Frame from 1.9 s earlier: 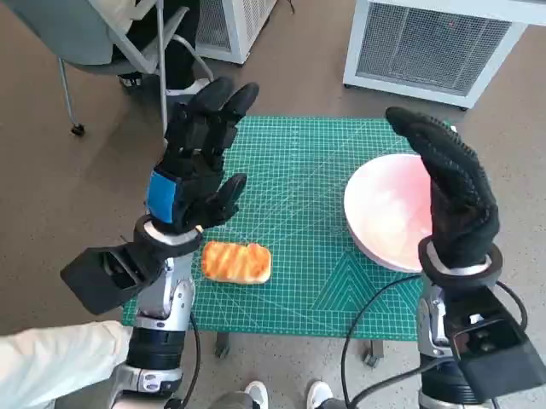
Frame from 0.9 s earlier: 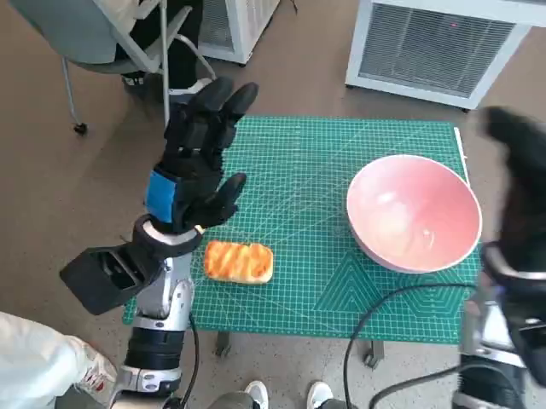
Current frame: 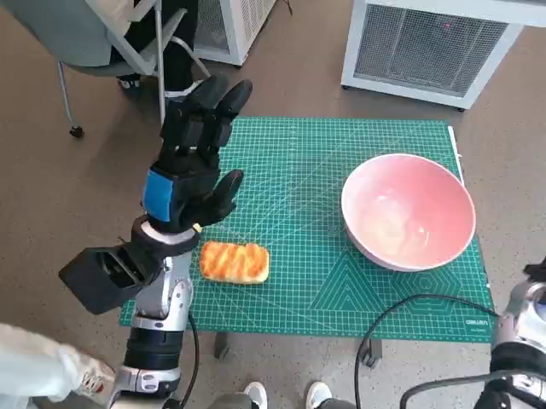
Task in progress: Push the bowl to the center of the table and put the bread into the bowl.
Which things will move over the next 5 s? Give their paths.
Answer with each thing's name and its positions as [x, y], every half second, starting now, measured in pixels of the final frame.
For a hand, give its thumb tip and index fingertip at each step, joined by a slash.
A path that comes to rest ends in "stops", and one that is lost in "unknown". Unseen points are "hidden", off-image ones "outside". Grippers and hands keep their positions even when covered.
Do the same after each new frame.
pink bowl: [410, 213] [410, 213] [407, 210] [393, 203] [370, 199] [347, 198] [338, 197] stops
left robot hand: [240, 173]/[249, 84] [235, 172]/[244, 81] [229, 174]/[237, 84] [223, 177]/[229, 87] [217, 177]/[221, 87] [214, 179]/[216, 90] [223, 193]/[227, 111] [231, 228]/[246, 155] [225, 261]/[254, 197] [225, 282]/[256, 225] [234, 282]/[262, 231]
right robot hand: outside [543, 195]/[532, 174] [531, 179]/[502, 166] [504, 163]/[469, 156] [475, 148]/[441, 144] [453, 134]/[419, 131] [444, 121]/[409, 118] [460, 91]/[420, 84] [495, 93]/[408, 41] [478, 130]/[392, 80] [472, 135]/[387, 86]

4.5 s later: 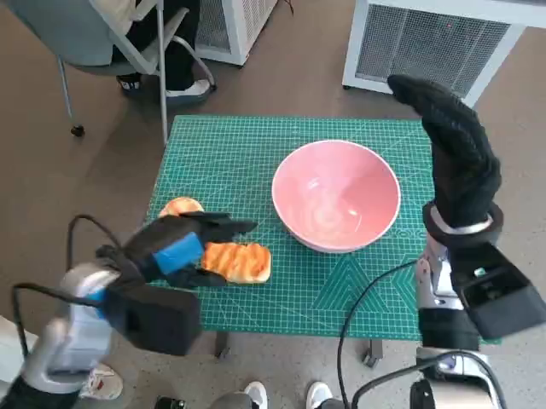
rectangular striped bread: [236, 262] [236, 262] [236, 261] [236, 256] [224, 228] [224, 178] [267, 156] [312, 159] [321, 180] [327, 202] [332, 203]
left robot hand: [225, 282]/[256, 225] [234, 282]/[262, 231] [242, 279]/[268, 236] [246, 274]/[270, 238] [236, 250]/[259, 209] [237, 204]/[259, 154] [275, 182]/[306, 135] [315, 183]/[352, 145] [319, 197]/[356, 162] [310, 202]/[355, 161] [272, 184]/[318, 125]
right robot hand: [478, 130]/[392, 80] [472, 135]/[387, 86] [466, 139]/[384, 91] [464, 141]/[382, 94] [465, 142]/[382, 94] [467, 143]/[384, 94] [469, 144]/[384, 94] [470, 144]/[384, 95] [473, 146]/[388, 96] [477, 147]/[393, 97] [477, 147]/[394, 97]

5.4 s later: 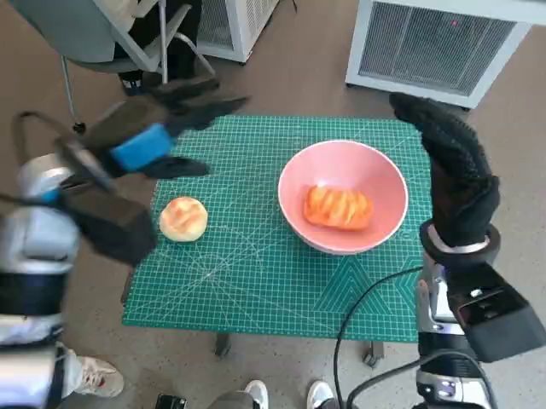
round bread bun: [183, 219] [183, 219] [183, 219] [183, 219] [182, 217] [183, 210] [198, 176] [246, 143] [293, 170] [329, 207] [330, 225]
left robot hand: [207, 170]/[247, 100] [174, 196]/[205, 132] [176, 216]/[206, 158] [185, 233]/[213, 183] [181, 234]/[209, 191] [180, 227]/[207, 189] [196, 198]/[223, 161] [245, 170]/[275, 124] [285, 193]/[325, 155] [316, 221]/[366, 187] [321, 217]/[374, 158]
right robot hand: [476, 147]/[393, 97] [470, 145]/[387, 97] [469, 142]/[385, 94] [473, 141]/[389, 92] [478, 141]/[391, 91] [479, 141]/[392, 91] [477, 141]/[389, 92] [473, 142]/[386, 93] [475, 145]/[386, 95] [479, 149]/[389, 97] [488, 154]/[398, 101]

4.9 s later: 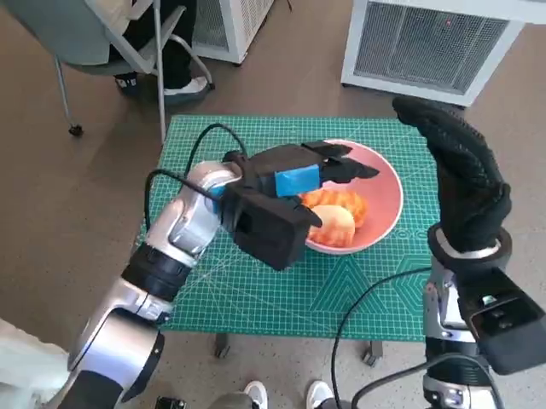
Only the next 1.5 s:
left robot hand: [321, 224]/[377, 172] [323, 188]/[362, 101] [303, 173]/[314, 86] [290, 164]/[286, 78]
right robot hand: [486, 154]/[396, 101] [495, 155]/[405, 100] [494, 143]/[406, 90] [494, 136]/[407, 84]

